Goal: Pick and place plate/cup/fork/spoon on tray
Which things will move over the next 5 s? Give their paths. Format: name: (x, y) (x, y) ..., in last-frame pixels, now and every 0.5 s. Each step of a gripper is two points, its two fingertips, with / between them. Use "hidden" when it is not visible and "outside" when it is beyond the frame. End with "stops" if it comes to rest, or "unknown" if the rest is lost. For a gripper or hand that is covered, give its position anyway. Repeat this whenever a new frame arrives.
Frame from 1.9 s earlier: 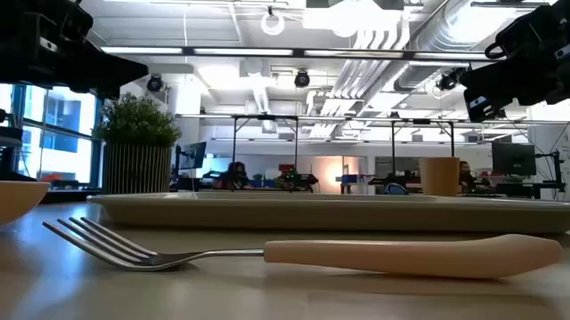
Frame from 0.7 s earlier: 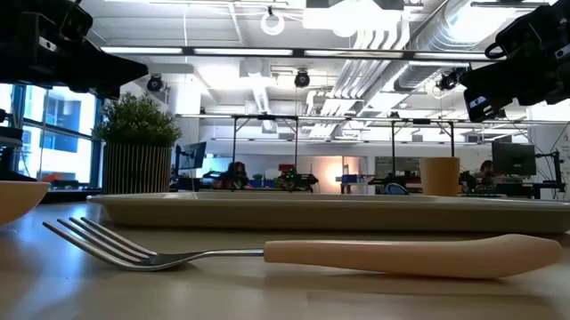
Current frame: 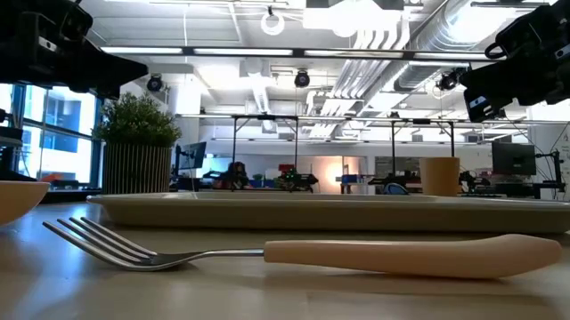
robot's left gripper: (147, 70)/(147, 70) (147, 70)/(147, 70) (147, 70)/(147, 70) (148, 65)/(148, 65) (148, 47)/(148, 47) (148, 60)/(148, 60) (151, 69)/(151, 69) (162, 70)/(161, 67) (175, 66)/(178, 61) (190, 63)/(193, 60) (212, 87)/(215, 82)
robot's right gripper: (460, 82)/(460, 82) (460, 82)/(460, 82) (460, 82)/(460, 82) (460, 82)/(460, 82) (458, 87)/(458, 87) (453, 89)/(453, 89) (451, 78)/(451, 78) (433, 58)/(433, 58) (419, 59)/(418, 63) (412, 66)/(415, 72) (405, 102)/(409, 110)

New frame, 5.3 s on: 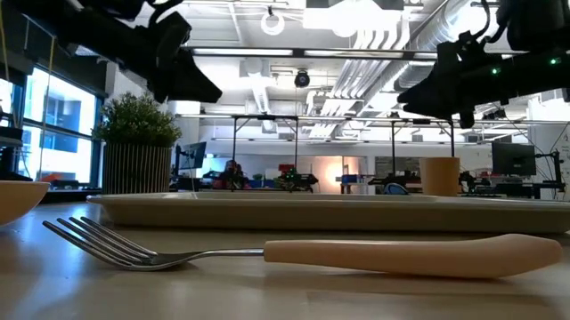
peach cup: (440, 180) (440, 180) (440, 180) (437, 180) (431, 179) (424, 172) (411, 155) (409, 159) (414, 174) stops
robot's left gripper: (218, 99)/(221, 95) (227, 125)/(230, 123) (222, 95)/(226, 93) (216, 104)/(219, 102) (215, 105)/(219, 103) (218, 99)/(222, 97) (220, 94)/(224, 92) (227, 85)/(229, 83) (223, 69)/(223, 65) (165, 66)/(161, 59) (84, 103)/(76, 86)
robot's right gripper: (396, 100)/(401, 108) (363, 93)/(370, 98) (413, 111)/(425, 108) (436, 151)/(448, 149) (441, 176)/(450, 174) (421, 146)/(421, 146) (403, 133)/(403, 133) (430, 163)/(430, 163) (417, 160)/(423, 160) (384, 95)/(391, 95) (315, 81)/(320, 88)

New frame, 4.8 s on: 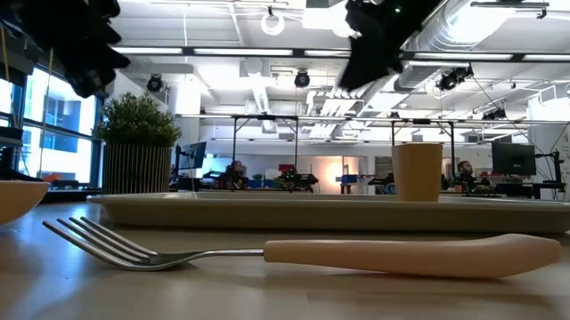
peach plate: (11, 202) (11, 202) (16, 204) (37, 179) (79, 60) (160, 94) (241, 128) (292, 138) (305, 169) (291, 181) (289, 180)
fork with peach handle: (305, 254) (305, 254) (305, 254) (318, 254) (372, 255) stops
beige tray: (335, 212) (335, 212) (337, 212) (348, 212) stops
robot's left gripper: (126, 65)/(117, 46) (43, 167)/(36, 158) (2, 205)/outside (24, 182)/(24, 182) (121, 115)/(121, 115) (200, 103)/(200, 103) (221, 111)/(221, 110) (254, 129)/(254, 129) (254, 158)/(255, 158) (252, 116)/(258, 114) (240, 67)/(244, 65)
robot's right gripper: (338, 86)/(344, 90) (301, 93)/(298, 101) (280, 99)/(276, 104) (291, 101)/(290, 108) (295, 81)/(298, 88) (313, 65)/(320, 71) (318, 73)/(324, 77) (348, 73)/(354, 74) (364, 86)/(371, 85) (388, 72)/(396, 72) (437, 140)/(450, 143)

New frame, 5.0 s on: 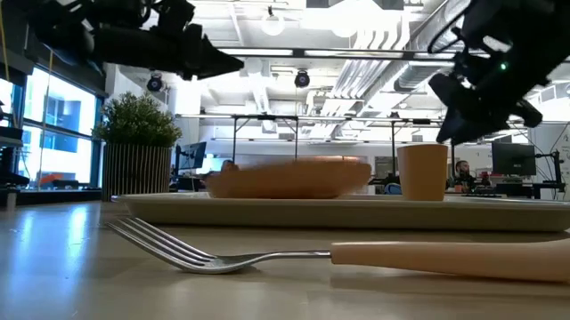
peach plate: (289, 180) (297, 191) (292, 191) stops
robot's left gripper: (240, 67)/(244, 65) (244, 80)/(248, 80) (244, 98)/(249, 99) (251, 114)/(255, 114) (246, 96)/(250, 95) (240, 82)/(242, 79) (219, 33)/(216, 27) (225, 21)/(223, 15) (251, 33)/(249, 27) (251, 32)/(250, 27) (251, 42)/(250, 38)
robot's right gripper: (437, 140)/(450, 143) (456, 147)/(469, 148) (478, 161)/(494, 161) (478, 170)/(494, 170) (474, 164)/(490, 163) (467, 167)/(481, 167) (545, 179)/(561, 180) outside outside outside outside

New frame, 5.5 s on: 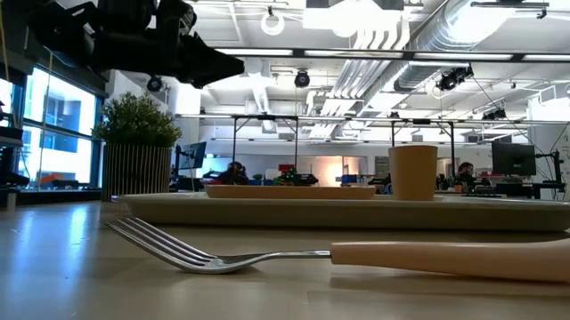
spoon with peach handle: hidden hidden hidden hidden hidden (493, 176) (464, 188) (435, 185) (401, 144) (364, 120) (340, 108)
robot's left gripper: (244, 70)/(244, 67) (244, 70)/(244, 66) (245, 68)/(244, 64) (240, 91)/(239, 86) (234, 108)/(233, 105) (234, 103)/(233, 99) (234, 105)/(233, 102) (234, 104)/(234, 101) (225, 154)/(227, 153) (270, 88)/(275, 85) (307, 65)/(315, 62)
robot's right gripper: outside outside outside outside outside (458, 171)/(461, 171) (451, 195)/(453, 195) (427, 194)/(430, 194) (383, 125)/(385, 125) (348, 124)/(349, 123) (334, 103)/(335, 103)

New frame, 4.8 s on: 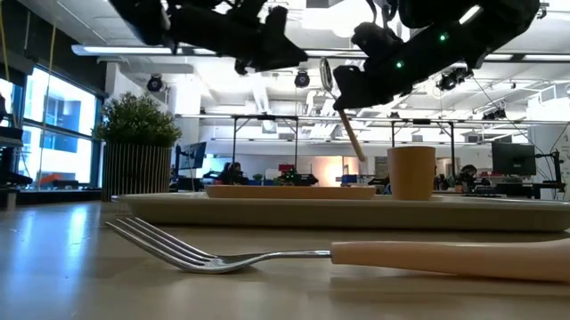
peach plate: (290, 194) (290, 194) (290, 194) (290, 194) (290, 194) (274, 193) (257, 193) (281, 193) (299, 194) stops
spoon with peach handle: (341, 110) (338, 106) (330, 104) (326, 102) (290, 111) (250, 126) (210, 140) (206, 148) (202, 159) (198, 179) (197, 193)
robot's left gripper: (298, 63)/(306, 59) (317, 62)/(323, 60) (316, 60)/(322, 58) (312, 62)/(315, 62) (288, 71)/(288, 71) (238, 101)/(238, 101) (235, 101)/(235, 101) (225, 90)/(225, 90) (223, 129)/(223, 129) (216, 168)/(217, 168) (210, 181)/(213, 181)
robot's right gripper: (335, 106)/(336, 106) (332, 104)/(333, 104) (325, 99)/(326, 99) (320, 95)/(321, 95) (305, 94)/(310, 95) (289, 152)/(293, 153) (309, 194)/(311, 192) (356, 192)/(355, 189) (360, 151)/(359, 151) (348, 140)/(347, 141) (344, 133)/(342, 134)

